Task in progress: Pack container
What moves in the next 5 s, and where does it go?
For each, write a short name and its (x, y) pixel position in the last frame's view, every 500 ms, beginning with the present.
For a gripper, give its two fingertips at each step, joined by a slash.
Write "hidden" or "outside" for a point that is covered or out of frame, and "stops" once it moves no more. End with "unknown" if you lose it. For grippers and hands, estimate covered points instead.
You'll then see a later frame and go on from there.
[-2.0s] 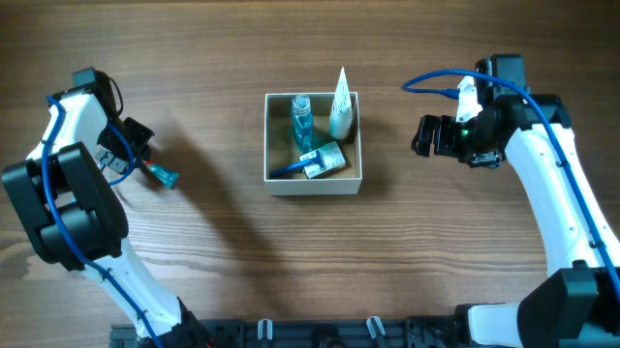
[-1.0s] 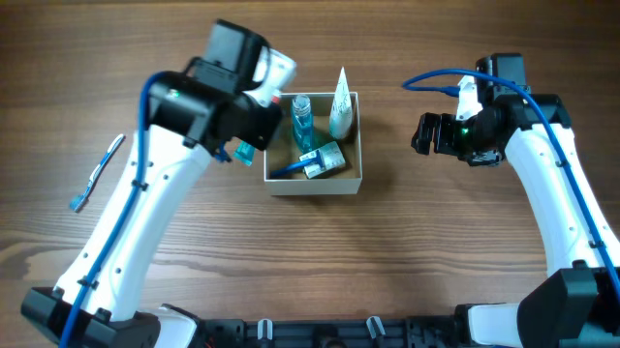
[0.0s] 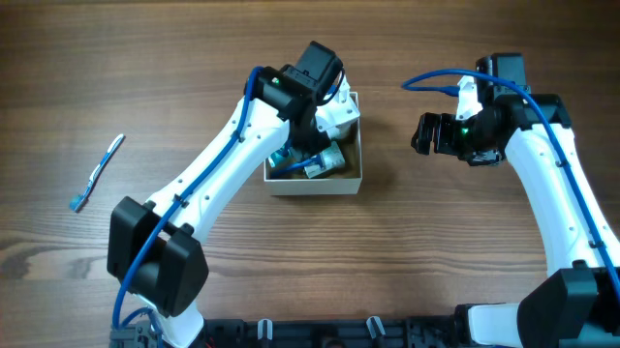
green and red toothpaste tube: (294, 147) (300, 153) (305, 158) stops
blue and white toothbrush: (97, 173) (97, 173) (97, 173) (97, 173) (97, 173) (105, 169) (111, 166) (118, 159) (183, 114) hidden (308, 152)
robot's left gripper: (306, 133)/(313, 147) (291, 123)/(310, 151) (110, 105)/(153, 105) (78, 169)/(116, 157) (90, 172)/(124, 163) (105, 168)/(119, 164) (115, 164)/(116, 164) (120, 152)/(120, 151) (195, 103)/(195, 103) (305, 139)/(305, 139) (315, 145)/(315, 146)

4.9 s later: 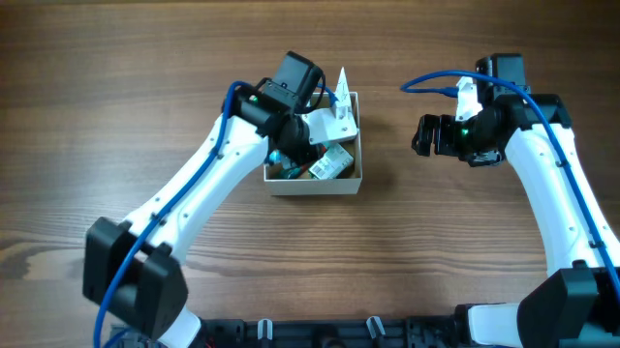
blue and white toothbrush: (306, 150) (314, 159) stops
robot's left gripper: (314, 145)/(314, 146) (311, 131)/(318, 160) (258, 85)/(300, 123) (157, 80)/(213, 79) (117, 128)/(184, 123) (138, 221)/(195, 213) (142, 236)/(197, 227) stops
robot's right gripper: (415, 144)/(461, 151) (415, 144)/(461, 151) (411, 124)/(452, 128) (425, 91)/(474, 92) (475, 114)/(538, 117) (461, 191)/(519, 193) (458, 196)/(515, 198) (449, 210)/(503, 207) (437, 179)/(491, 166) (425, 185)/(476, 173) (425, 185)/(476, 173)

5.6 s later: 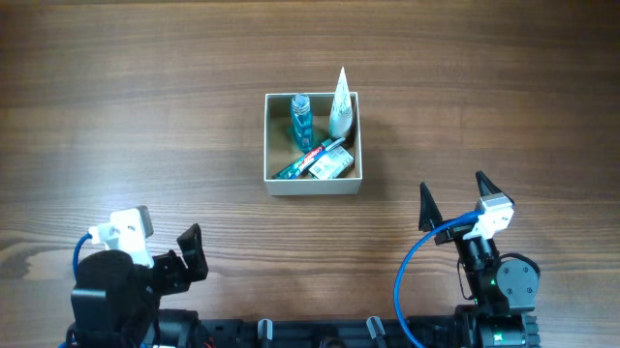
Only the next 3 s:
robot's left gripper: (141, 236)/(197, 227) (152, 214)/(201, 204) (156, 181)/(208, 182) (156, 185)/(207, 184) stops

